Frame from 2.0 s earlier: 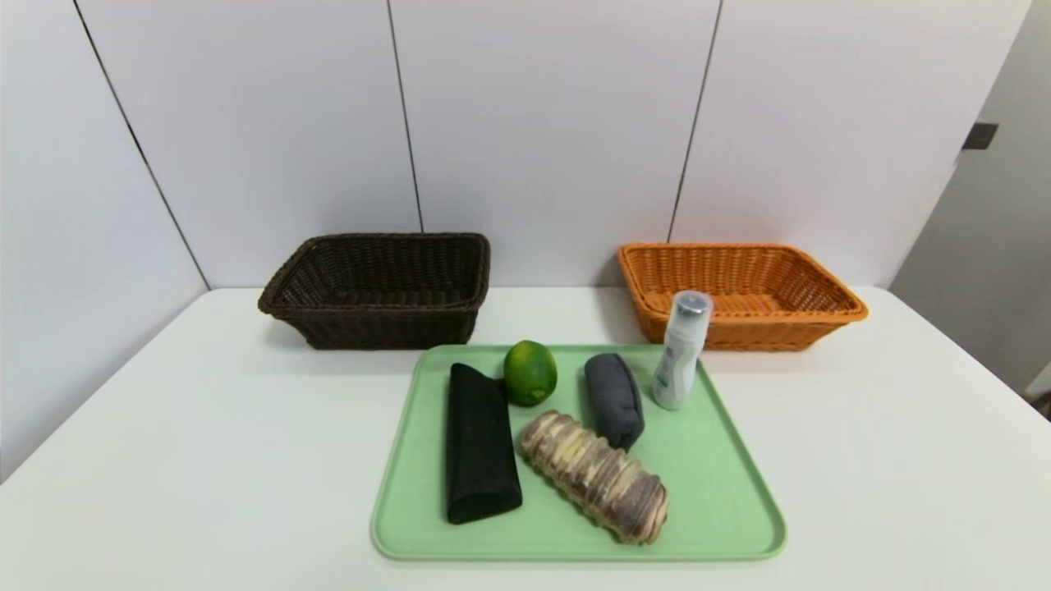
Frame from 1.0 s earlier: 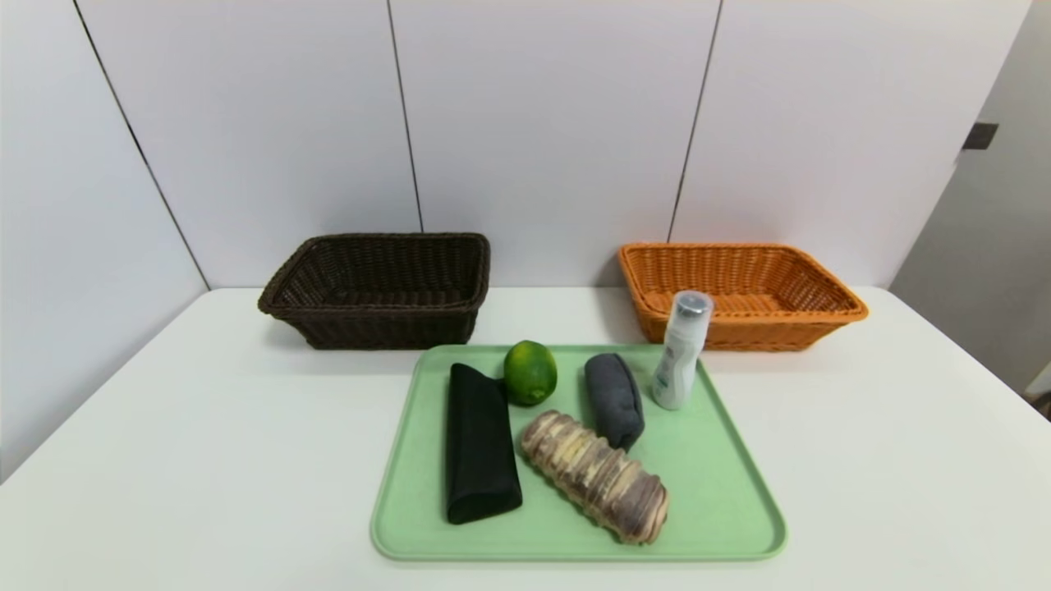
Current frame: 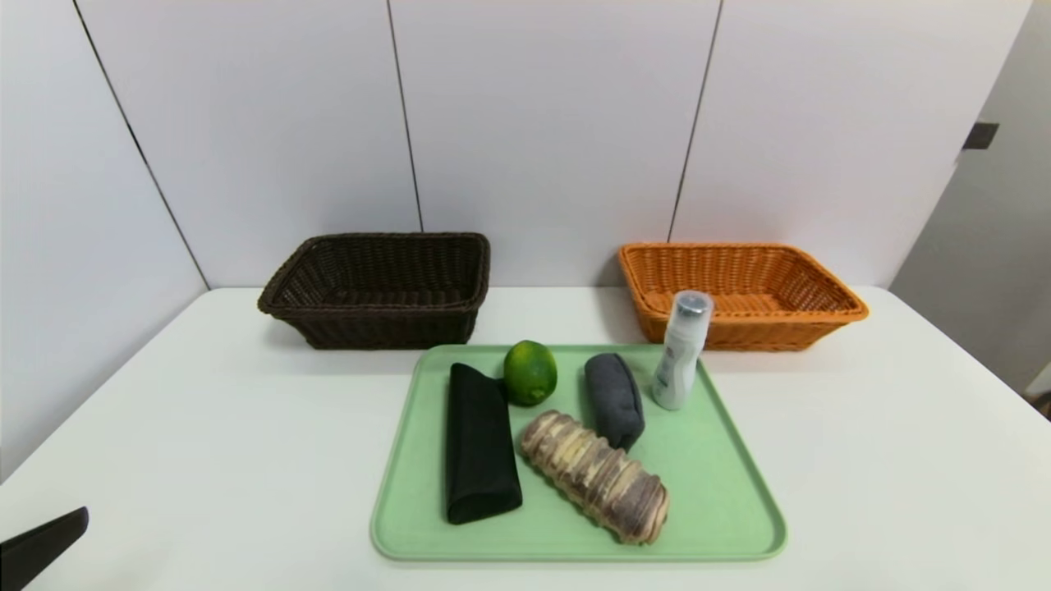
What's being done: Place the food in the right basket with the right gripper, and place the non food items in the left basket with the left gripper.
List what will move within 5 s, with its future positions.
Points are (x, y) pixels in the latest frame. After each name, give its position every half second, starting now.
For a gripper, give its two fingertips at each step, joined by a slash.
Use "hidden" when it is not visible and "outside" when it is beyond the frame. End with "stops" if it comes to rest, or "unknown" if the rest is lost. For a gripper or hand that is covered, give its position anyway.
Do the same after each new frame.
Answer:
black glasses case: (481, 445) (481, 445) (481, 445) (481, 445) (481, 445) (481, 445) (481, 445) (481, 445) (481, 445) (475, 445) (450, 440)
robot's left gripper: outside/(86, 504) (89, 414)/(191, 420) (221, 404)/(305, 426) (362, 395)/(453, 409) (410, 394)/(506, 404) (425, 404)/(514, 415) (444, 405)/(528, 414) (438, 397)/(519, 404) (437, 405)/(516, 411) (451, 415)/(501, 419) (451, 412)/(482, 413)
robot's right gripper: outside (972, 461)/outside (878, 406)/(952, 379) (851, 372)/(921, 345) (826, 369)/(894, 344) (820, 379)/(888, 355) (823, 390)/(891, 367) (829, 404)/(898, 379) (834, 411)/(903, 386) stops

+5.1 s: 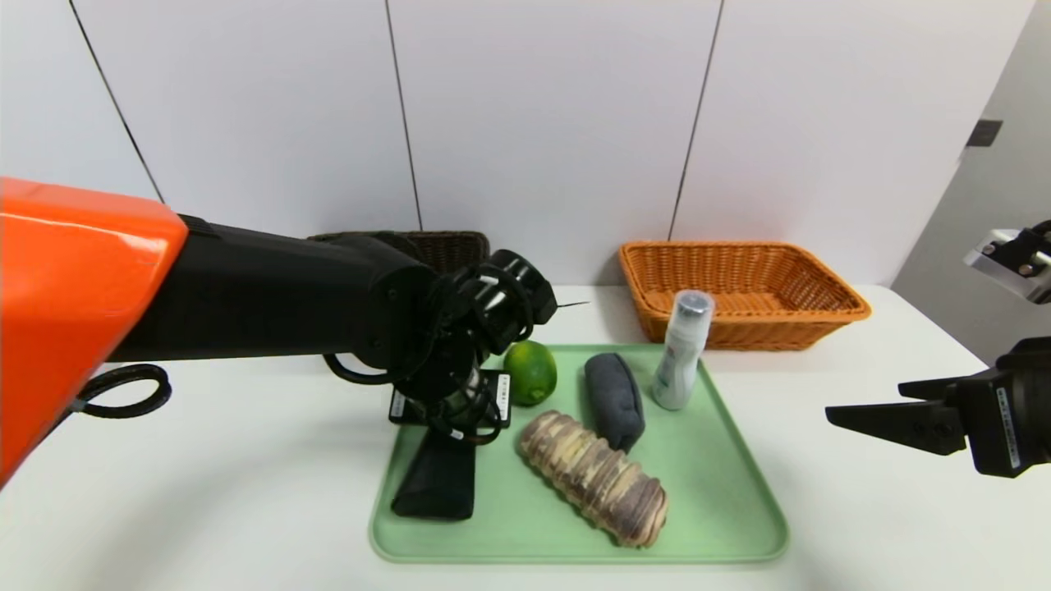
black glasses case: (443, 438) (411, 388) (311, 287) (296, 232) (327, 225) (342, 242) (360, 260) (377, 287) stops
robot's left gripper: (445, 408)/(473, 409) (417, 365)/(446, 364) (332, 259)/(362, 262) (320, 190)/(341, 201) (360, 219)/(371, 234) (370, 233)/(377, 250) (383, 247)/(390, 263) (377, 232)/(398, 268) (357, 204)/(399, 235) (328, 220)/(389, 222) (269, 324)/(341, 325)
robot's right gripper: (835, 417)/(903, 391) (836, 416)/(904, 391) (840, 416)/(907, 389) (851, 415)/(917, 386) (858, 428)/(924, 396) (866, 433)/(932, 399) (874, 434)/(941, 401) (878, 433)/(944, 400) (878, 431)/(945, 398) (880, 410)/(946, 383) (837, 402)/(896, 365)

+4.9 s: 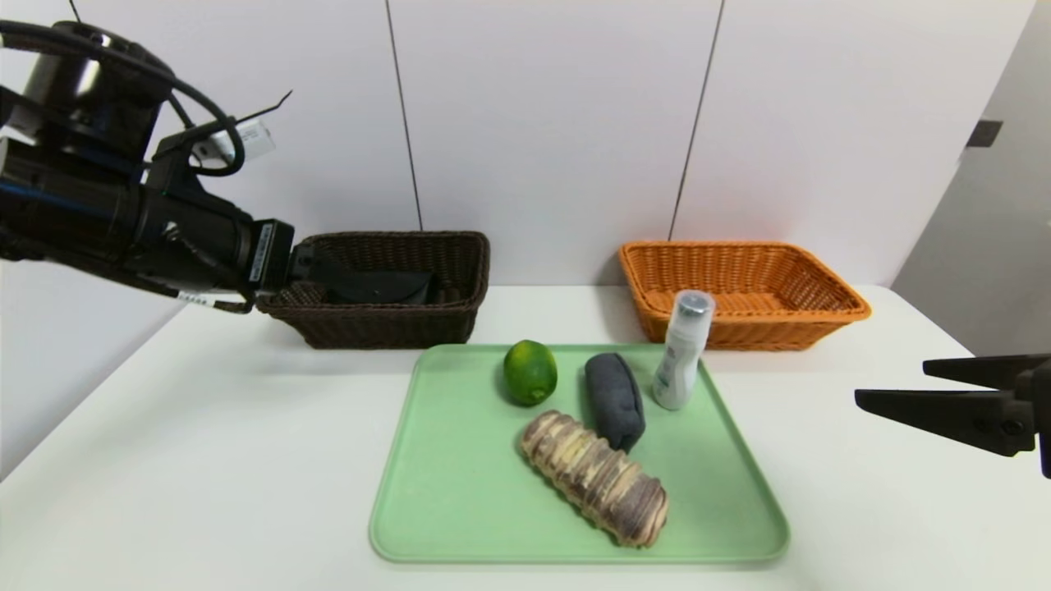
green lime: (529, 373) (529, 373) (529, 373) (529, 373) (529, 373) (529, 373) (529, 373) (529, 372) (527, 369) (578, 271) (638, 186)
robot's left gripper: (286, 288)/(356, 286) (231, 373)/(307, 380) (224, 394)/(300, 406) (226, 408)/(300, 426) (229, 414)/(302, 436) (227, 423)/(300, 446) (223, 428)/(297, 452) stops
robot's right gripper: (861, 401)/(923, 369) (741, 417)/(792, 360) (592, 415)/(658, 355) (519, 391)/(594, 349) (492, 375)/(569, 341) (482, 368)/(556, 342) (493, 375)/(564, 351) (499, 382)/(554, 363) (501, 374)/(543, 361) (512, 286)/(559, 279) (624, 172)/(672, 174)

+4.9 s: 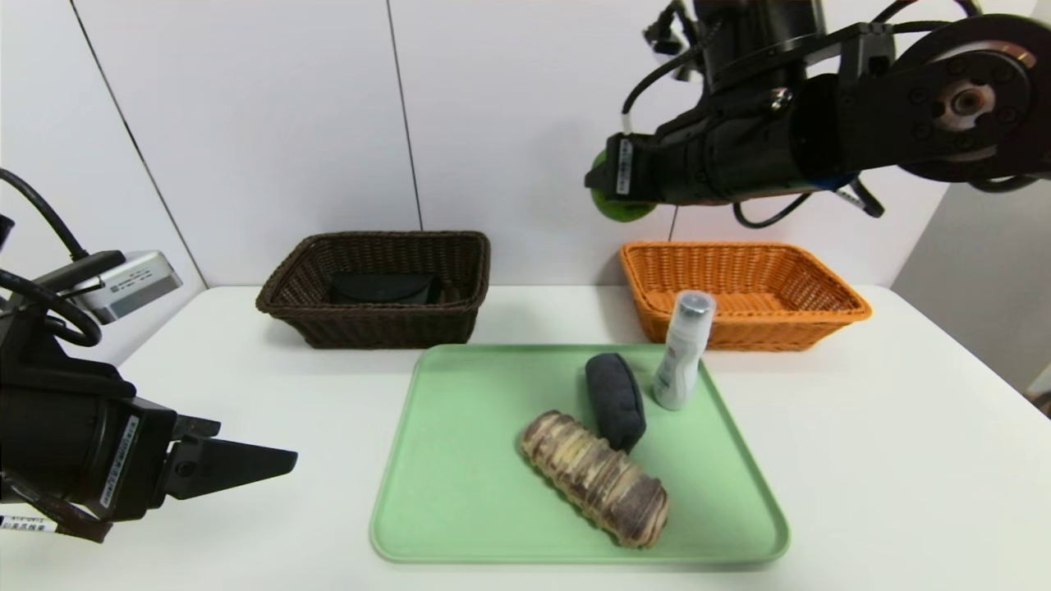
green lime: (622, 186) (731, 195) (734, 263) (732, 292) (734, 305) (736, 307) hidden hidden hidden hidden hidden
robot's right gripper: (604, 180)/(653, 182) (711, 196)/(757, 199) (715, 262)/(756, 264) (700, 280)/(750, 282) (694, 257)/(757, 260) (702, 175)/(782, 180) (668, 127)/(760, 134) (566, 263)/(666, 235) (530, 389)/(620, 338) (515, 453)/(594, 400) (517, 485)/(589, 432)

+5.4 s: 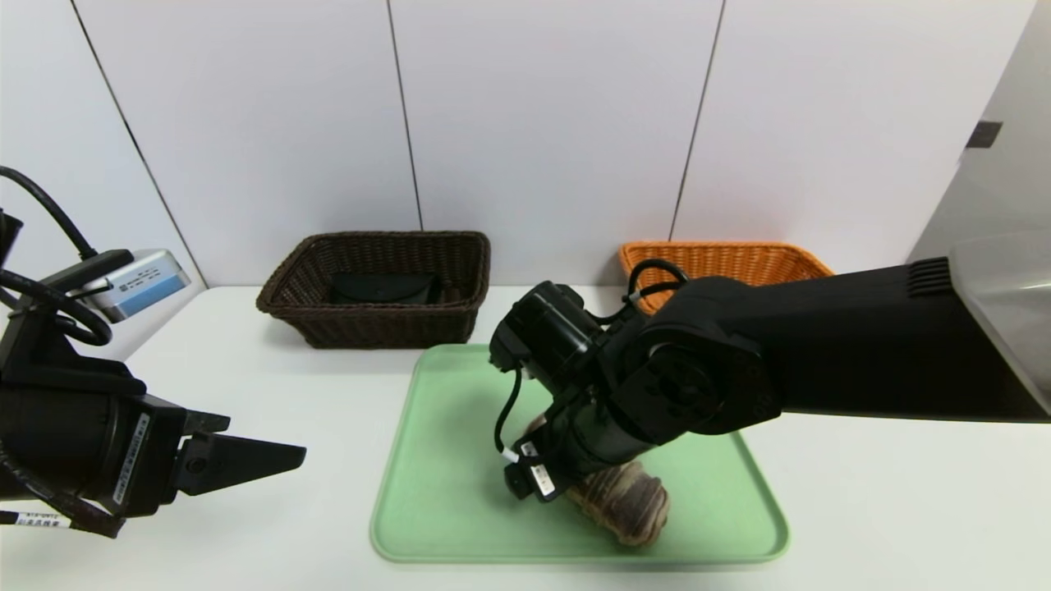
striped bread roll: (594, 478) (591, 479) (575, 402) (624, 283) (699, 205) (758, 200) (769, 194) (748, 244) (731, 260) (714, 276) (704, 286)
robot's left gripper: (226, 424)/(299, 449) (225, 424)/(298, 449) (226, 423)/(298, 449) (226, 424)/(298, 450) (226, 422)/(298, 449) (230, 420)/(301, 446) (230, 425)/(301, 451) (229, 427)/(301, 454) (229, 427)/(300, 454) (230, 416)/(301, 443) (256, 396)/(326, 421)
robot's right gripper: (518, 483)/(590, 432) (540, 465)/(571, 443) (539, 376)/(543, 374) (592, 221)/(596, 221) (695, 154)/(699, 154) (743, 181)/(747, 180) (751, 174)/(754, 171) (724, 234)/(730, 227) (709, 249)/(740, 215) (716, 216)/(770, 177) (775, 189)/(861, 180)

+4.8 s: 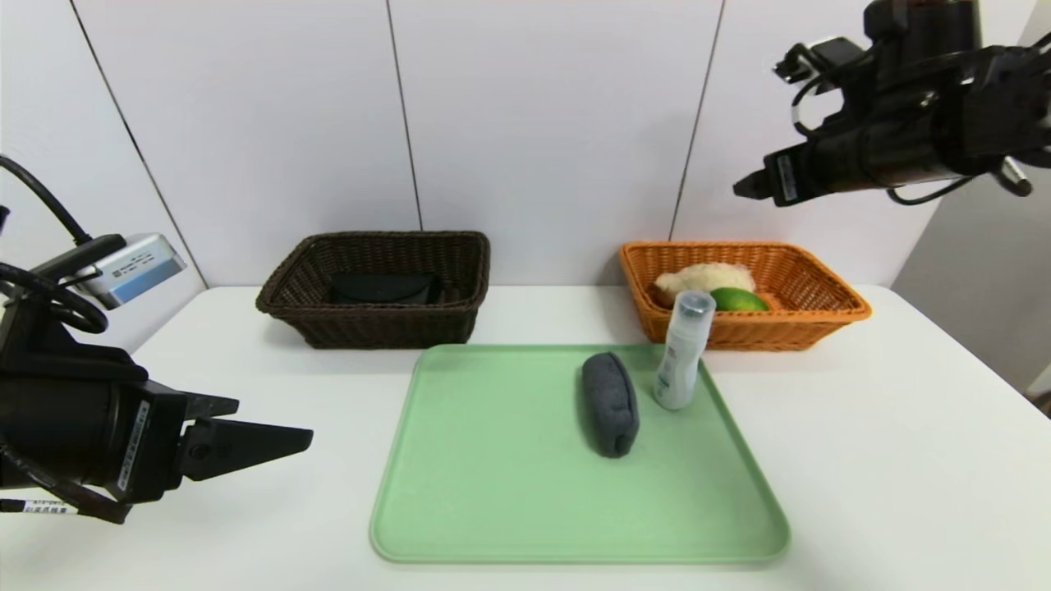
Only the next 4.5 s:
gray fabric pouch: (609, 402) (609, 402) (609, 402) (609, 402) (609, 402) (609, 402) (609, 402) (597, 389) (559, 348) (522, 306)
robot's left gripper: (235, 407)/(305, 432) (313, 377)/(382, 403) (401, 339)/(480, 351) (485, 342)/(571, 343) (540, 354)/(626, 361) (563, 365)/(646, 381) (559, 363)/(633, 388) (562, 374)/(632, 398) (579, 373)/(606, 382) (560, 318)/(572, 321)
robot's right gripper: (745, 190)/(819, 165) (810, 236)/(906, 249) (846, 268)/(944, 284) (892, 348)/(977, 334) (894, 364)/(979, 350) (895, 386)/(980, 370) (901, 399)/(988, 383) (905, 403)/(991, 387) (904, 395)/(990, 380) (906, 390)/(992, 375)

